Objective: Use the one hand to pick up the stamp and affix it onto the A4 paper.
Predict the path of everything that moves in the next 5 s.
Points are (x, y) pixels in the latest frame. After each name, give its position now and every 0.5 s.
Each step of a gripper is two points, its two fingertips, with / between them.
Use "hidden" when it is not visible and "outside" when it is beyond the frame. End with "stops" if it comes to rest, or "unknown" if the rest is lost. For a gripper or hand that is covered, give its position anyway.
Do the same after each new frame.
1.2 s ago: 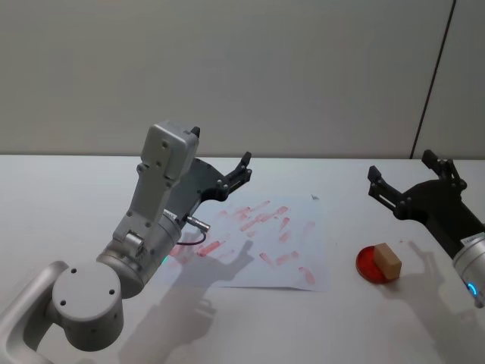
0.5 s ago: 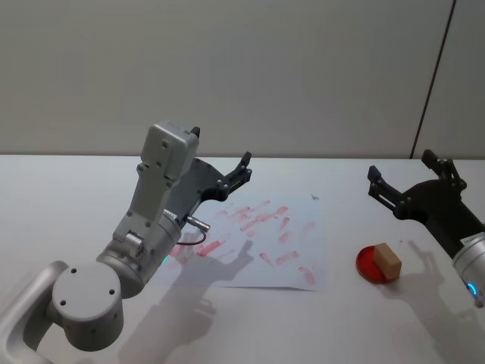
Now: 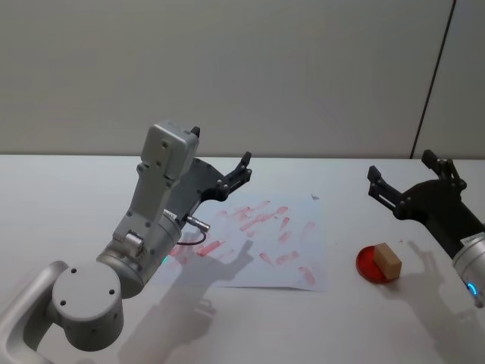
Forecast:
wooden stamp block: (387, 262) (387, 262) (387, 262) (387, 262) (387, 262) (387, 262) (387, 262) (385, 255) (383, 244) (380, 234) (346, 238)
robot's right gripper: (371, 175)/(421, 159) (395, 203)/(444, 188) (405, 255)/(451, 237) (386, 273)/(431, 254) (370, 266)/(415, 248) (363, 266)/(408, 248) (361, 266)/(400, 251) (370, 262)/(389, 255) (375, 261)/(385, 257) (369, 234)/(379, 230) (326, 207)/(336, 203)

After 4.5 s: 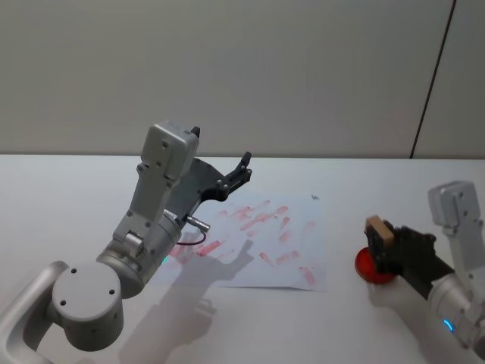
wooden stamp block: (380, 234) (346, 238) (311, 242) (286, 247) (279, 246) (290, 194) (321, 195) (357, 213) (385, 230) (386, 246) (381, 257)
white paper with red marks: (243, 240) (243, 240) (243, 240) (240, 240) (233, 237) stops
robot's right gripper: (369, 234)/(379, 230) (326, 207)/(336, 203) (291, 229)/(299, 223) (278, 252)/(286, 246) (270, 253)/(278, 247) (277, 194)/(286, 189) (322, 180)/(331, 175) (365, 218)/(374, 213) (376, 233)/(386, 228) (376, 248)/(386, 243) (365, 255)/(388, 244)

